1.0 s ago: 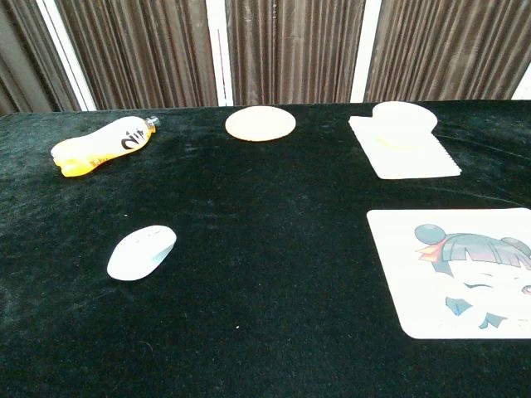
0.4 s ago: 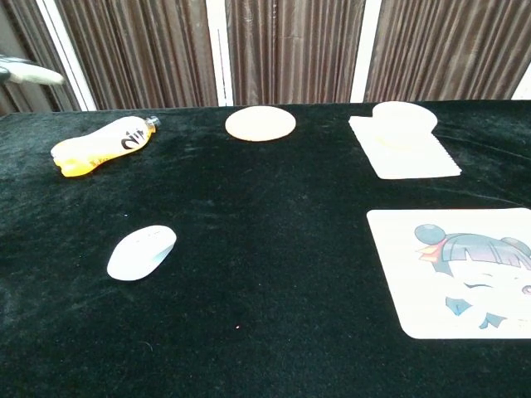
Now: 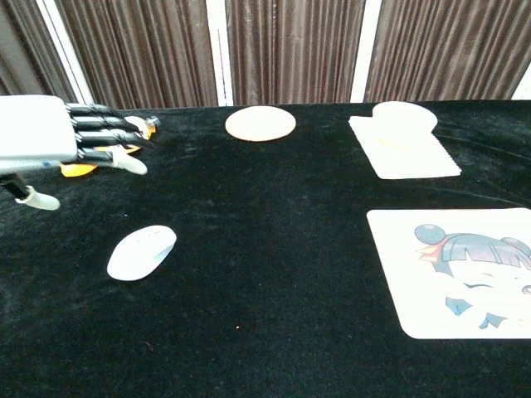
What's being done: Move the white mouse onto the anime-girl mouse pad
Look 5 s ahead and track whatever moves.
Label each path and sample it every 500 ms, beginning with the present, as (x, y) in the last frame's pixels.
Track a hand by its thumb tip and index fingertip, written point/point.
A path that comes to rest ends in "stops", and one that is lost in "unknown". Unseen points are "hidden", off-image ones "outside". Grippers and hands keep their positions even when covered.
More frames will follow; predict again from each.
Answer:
white computer mouse: (142, 253) (142, 253) (148, 255) (183, 235) (253, 223) (282, 229) (284, 234) stops
left robot hand: (58, 205)/(146, 171) (105, 240)/(190, 228) (123, 254)/(179, 254) (159, 238)/(208, 224) (231, 229)/(276, 211) (259, 231)/(322, 208) (222, 191)/(307, 146) (102, 109)/(152, 47) (0, 66)/(20, 8) outside outside
right robot hand: outside outside outside outside outside outside outside outside outside (392, 227)/(297, 193) (352, 239)/(266, 226)

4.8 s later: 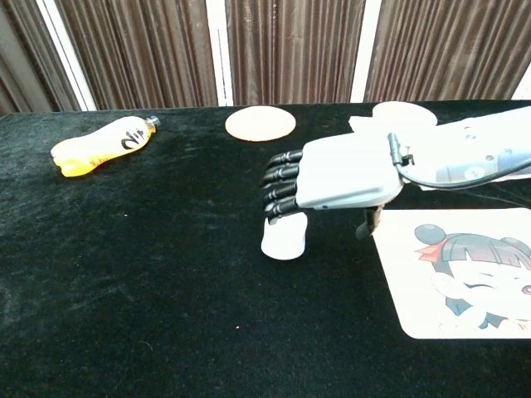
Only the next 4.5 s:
white computer mouse: (284, 234) (284, 234) (284, 234) (281, 235) (288, 215) (391, 200) (471, 237) (492, 259) (498, 260) (498, 260)
right robot hand: (358, 236)/(270, 223) (343, 242)/(260, 231) (323, 245)/(253, 238) (302, 245)/(251, 242) (308, 226)/(260, 224) (414, 212)/(360, 209) (499, 240)/(439, 240) (523, 259)/(453, 262) (529, 235)/(458, 230) outside

